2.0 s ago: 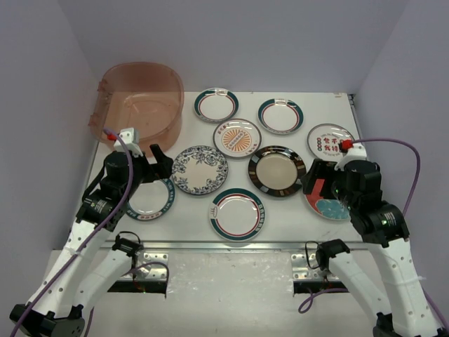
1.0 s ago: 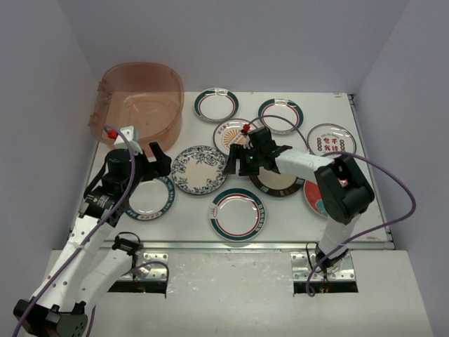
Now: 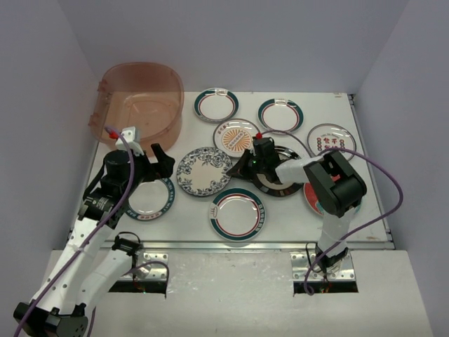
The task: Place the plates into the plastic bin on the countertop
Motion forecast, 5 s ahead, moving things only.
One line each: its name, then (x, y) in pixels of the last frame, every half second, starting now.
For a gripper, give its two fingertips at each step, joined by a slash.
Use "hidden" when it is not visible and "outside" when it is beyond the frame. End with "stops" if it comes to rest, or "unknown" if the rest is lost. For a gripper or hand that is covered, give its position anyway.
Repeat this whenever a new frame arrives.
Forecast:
blue floral plate: (204, 171) (213, 152) (213, 150) (182, 122) (128, 83) (149, 107) (151, 113) stops
robot's left gripper: (148, 161)/(172, 160) (157, 162)/(180, 160) (189, 155)/(191, 155) (156, 119)/(156, 118) (116, 94)/(117, 93) (132, 115)/(139, 105) (130, 107)/(147, 91) (194, 105)/(216, 100) (231, 172)/(250, 170) (242, 174)/(257, 171) (252, 172)/(257, 170)
robot's right gripper: (228, 173)/(228, 173) (240, 156)/(240, 156) (239, 153)/(239, 153) (258, 137)/(264, 147) (269, 156)/(283, 164) (273, 165)/(289, 172) (278, 166)/(297, 173) (294, 160)/(315, 166) (293, 170)/(314, 175) (286, 176)/(305, 180) (282, 175)/(299, 179)

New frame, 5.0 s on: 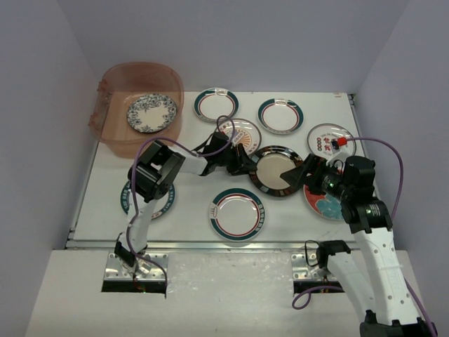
dark-rimmed beige plate: (277, 171) (274, 172) (224, 132) (145, 76) (128, 89) (142, 100) (154, 110) stops
robot's left gripper: (252, 172)/(257, 170) (254, 173)/(254, 173) (248, 147)/(248, 147) (119, 87)/(119, 86) (134, 111)/(134, 111) (134, 117)/(143, 101) (133, 117)/(146, 100) (134, 121)/(150, 106) (142, 113)/(160, 100) (257, 134)/(273, 134) (299, 186)/(315, 187)
robot's right gripper: (282, 175)/(299, 179) (281, 175)/(298, 179) (281, 174)/(297, 178) (282, 169)/(298, 173) (282, 169)/(298, 173) (281, 169)/(297, 174) (280, 171)/(296, 176) (278, 176)/(295, 180) (283, 171)/(301, 174) (310, 167)/(332, 172) (301, 178)/(322, 182)

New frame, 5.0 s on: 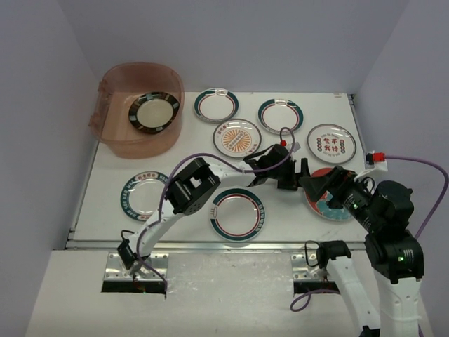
red and teal plate: (332, 194) (332, 194) (315, 196) (220, 96) (149, 94) (148, 106) (153, 106) (154, 110) stops
robot's left gripper: (298, 186)/(314, 187) (312, 184)/(314, 184) (297, 180)/(298, 180) (213, 98)/(214, 98) (115, 96)/(115, 95) (137, 118)/(138, 116) (131, 108)/(141, 92) (131, 115)/(146, 101) (130, 113)/(148, 100) (137, 99)/(160, 94) (186, 182)/(201, 180)
robot's right gripper: (302, 178)/(322, 181) (297, 182)/(316, 185) (296, 182)/(315, 184) (296, 178)/(314, 181) (290, 173)/(308, 178) (287, 175)/(305, 180) (285, 177)/(302, 182) (283, 179)/(300, 184) (269, 198)/(285, 203) (258, 211)/(262, 213) (256, 202)/(256, 202)

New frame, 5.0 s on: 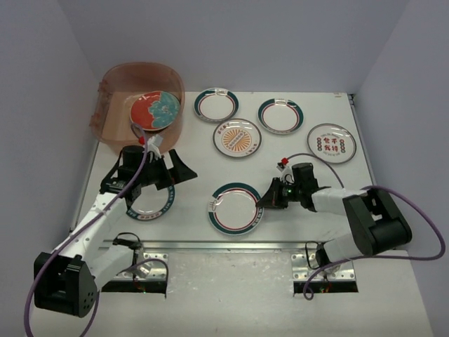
large plate with green and red rings: (236, 209) (229, 193) (214, 136) (144, 76) (152, 103) (154, 110) stops
orange sunburst plate: (237, 138) (237, 138) (237, 138) (237, 138) (237, 138) (237, 138) (237, 138) (240, 155) (239, 158) (226, 139) (147, 90)
robot's left gripper: (181, 180)/(197, 176) (204, 189)/(208, 188) (195, 138)/(195, 138) (128, 82)/(128, 82) (132, 116)/(145, 101) (131, 123)/(146, 108) (139, 106)/(158, 95) (177, 162)/(194, 155) (212, 173)/(217, 172) (203, 140)/(203, 140) (122, 80)/(122, 80)
robot's right gripper: (256, 205)/(256, 205) (251, 188)/(251, 188) (262, 173)/(271, 180) (267, 189)/(279, 198) (268, 190)/(281, 199) (258, 163)/(271, 175) (255, 146)/(258, 149) (257, 154)/(257, 154) (257, 166)/(257, 166) (254, 160)/(261, 167) (262, 168)/(273, 176)

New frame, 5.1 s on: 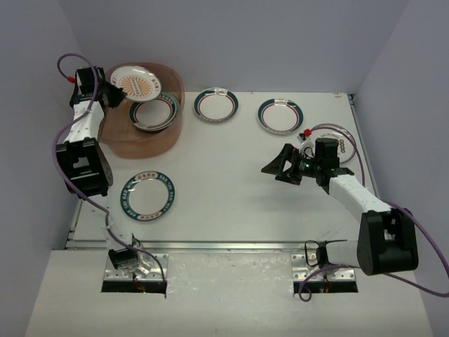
orange sunburst plate: (135, 84) (147, 109) (156, 108) stops
plate with lettered green rim: (147, 195) (147, 195) (147, 195) (147, 195) (158, 192) (198, 181) (225, 165) (208, 136) (152, 89) (154, 103) (155, 106)
robot's left gripper: (126, 94)/(126, 94) (130, 119)/(142, 102) (136, 127)/(152, 112) (121, 109)/(140, 93) (113, 117)/(136, 110) (135, 138)/(157, 132) (189, 164)/(202, 162) (200, 147)/(200, 147) (128, 88)/(128, 88) (133, 114)/(145, 97) (138, 124)/(153, 109)
robot's right gripper: (263, 170)/(275, 177) (265, 173)/(278, 180) (271, 161)/(288, 169) (214, 191)/(229, 195) (166, 192)/(175, 194) (200, 198)/(200, 198) (248, 167)/(248, 167) (253, 159)/(261, 166) (273, 170)/(284, 181) (273, 173)/(284, 183) (283, 167)/(298, 180)

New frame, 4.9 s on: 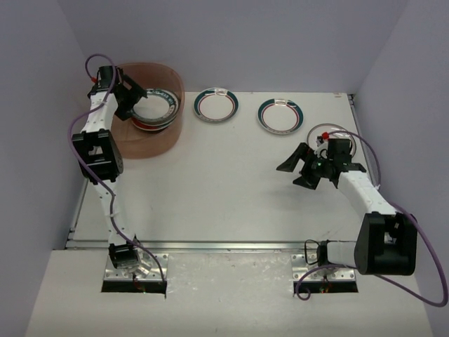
white plate with red characters: (332, 143) (332, 143) (332, 143) (331, 143) (319, 143) (262, 146) (207, 147) (141, 99) (147, 103) (154, 105) (154, 107)
robot's left gripper: (133, 114)/(147, 98) (136, 120)/(152, 106) (139, 110)/(160, 100) (144, 144)/(165, 138) (151, 152)/(171, 147) (192, 159)/(204, 156) (199, 147)/(199, 147) (117, 104)/(117, 104) (131, 112)/(131, 112) (133, 104)/(146, 87) (129, 117)/(144, 101)
robot's right gripper: (278, 168)/(293, 181) (291, 166)/(304, 184) (320, 173)/(320, 195) (331, 154)/(328, 164) (321, 161)/(321, 161) (272, 159)/(272, 159) (243, 164)/(244, 165) (261, 165)/(269, 176) (261, 173)/(269, 183) (260, 176)/(269, 186) (263, 168)/(275, 179)

